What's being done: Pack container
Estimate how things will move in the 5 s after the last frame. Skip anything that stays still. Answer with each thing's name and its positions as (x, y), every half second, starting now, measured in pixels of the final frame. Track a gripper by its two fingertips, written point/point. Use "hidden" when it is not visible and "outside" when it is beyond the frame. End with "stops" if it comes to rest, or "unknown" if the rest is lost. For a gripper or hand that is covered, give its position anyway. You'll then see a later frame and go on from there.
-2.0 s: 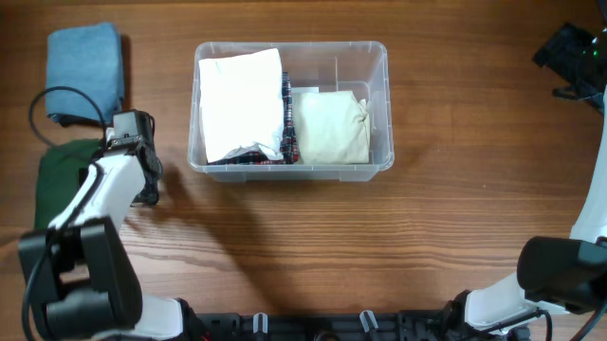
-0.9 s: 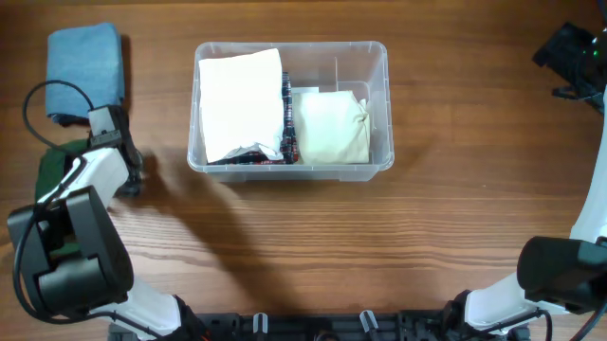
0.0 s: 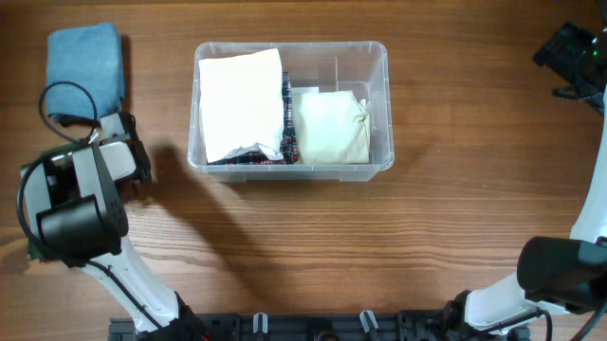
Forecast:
dark green folded garment: (66, 203) (64, 204) (100, 150) (131, 121) (210, 54) (311, 63) (342, 81) (350, 88) (350, 95) (346, 102) (340, 106)
robot's left gripper: (57, 194)/(77, 201) (71, 200)/(73, 200) (83, 150)/(85, 150) (124, 112)/(127, 112) (202, 35)/(204, 35) (307, 51)/(307, 51) (341, 77)/(342, 77) (351, 82)/(352, 81) (352, 92)/(353, 92) (338, 96)/(353, 89) (344, 85)/(355, 81)

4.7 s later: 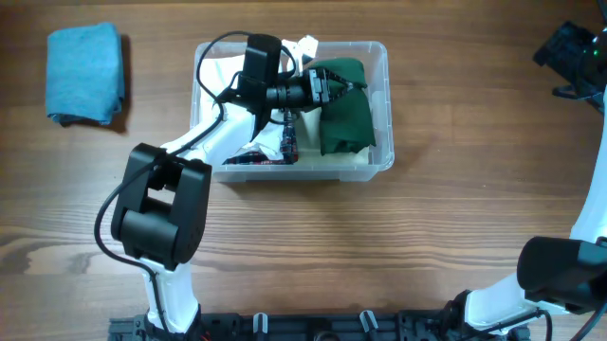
dark green folded garment: (343, 105) (339, 107) (334, 109) stops
robot's left gripper: (340, 91)/(353, 86) (338, 90)/(351, 84) (311, 88)/(326, 79) (334, 93)/(353, 97) (332, 102)/(332, 102) (338, 118)/(338, 118) (338, 110)/(343, 111) (267, 61)/(315, 72) (117, 58)/(163, 42) (65, 78)/(101, 57) (84, 66)/(94, 63)

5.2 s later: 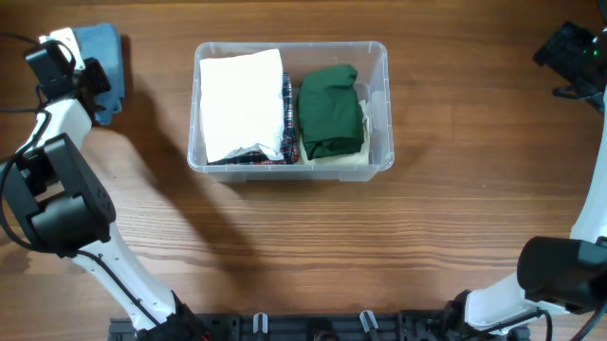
folded blue jeans: (85, 74) (86, 81) (87, 87) (91, 98) (97, 113) (93, 115) (92, 114) (91, 114) (91, 114) (93, 113) (100, 111)
robot's left gripper: (86, 68)/(89, 67) (80, 86)/(80, 86) (88, 103)/(88, 103) (98, 128)/(98, 128) (110, 142)/(110, 142) (97, 122)/(113, 106) (45, 138)/(60, 110) (42, 156)/(48, 128) (50, 155)/(69, 126) (53, 148)/(74, 122) (54, 129)/(78, 108)

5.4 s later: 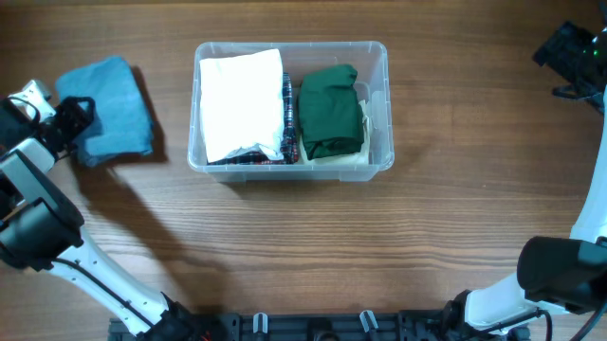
folded blue jeans: (106, 110) (117, 106) (116, 94) (144, 76) (180, 58) (262, 57) (331, 54) (349, 53) (356, 66) (354, 81) (349, 95)
robot's left gripper: (82, 113)/(95, 103) (95, 105)/(98, 102) (98, 93)/(99, 90) (64, 52)/(67, 49) (143, 12)/(146, 11) (247, 12)/(249, 12) (312, 11)/(314, 10) (323, 28)/(325, 25) (340, 52)/(342, 48) (331, 70)/(332, 65) (324, 86)/(327, 80)

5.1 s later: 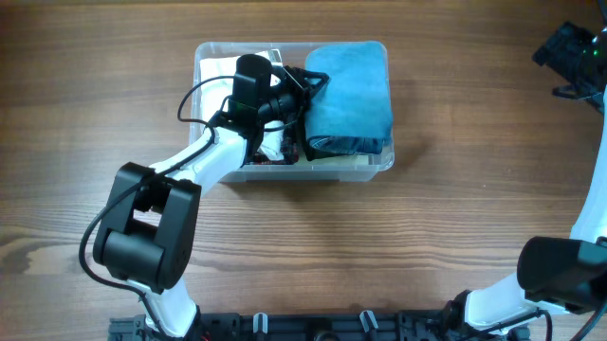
folded blue jeans: (348, 98) (350, 98) (344, 100) (337, 101) stops
robot's left gripper: (324, 87)/(328, 76) (327, 79)/(334, 63) (318, 89)/(330, 72) (285, 81)/(307, 72) (336, 94)/(342, 96) (358, 130)/(361, 131) (356, 120)/(359, 122) (338, 73)/(342, 75) (332, 86)/(333, 87) (327, 73)/(336, 78) (273, 57)/(329, 87)

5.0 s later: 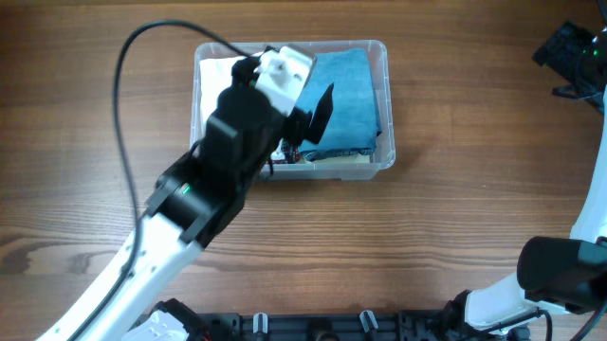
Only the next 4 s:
robot's left gripper: (273, 57)/(329, 87) (228, 145)/(281, 172) (193, 161)/(249, 173) (162, 154)/(214, 160) (165, 169)/(215, 176) (167, 179)/(214, 182) stops
robot's right gripper: (548, 55)/(595, 91) (548, 55)/(595, 91) (548, 55)/(595, 91) (548, 55)/(595, 91) (548, 55)/(595, 91) (548, 55)/(595, 91) (548, 55)/(595, 91) (548, 55)/(595, 91) (538, 45)/(589, 80)

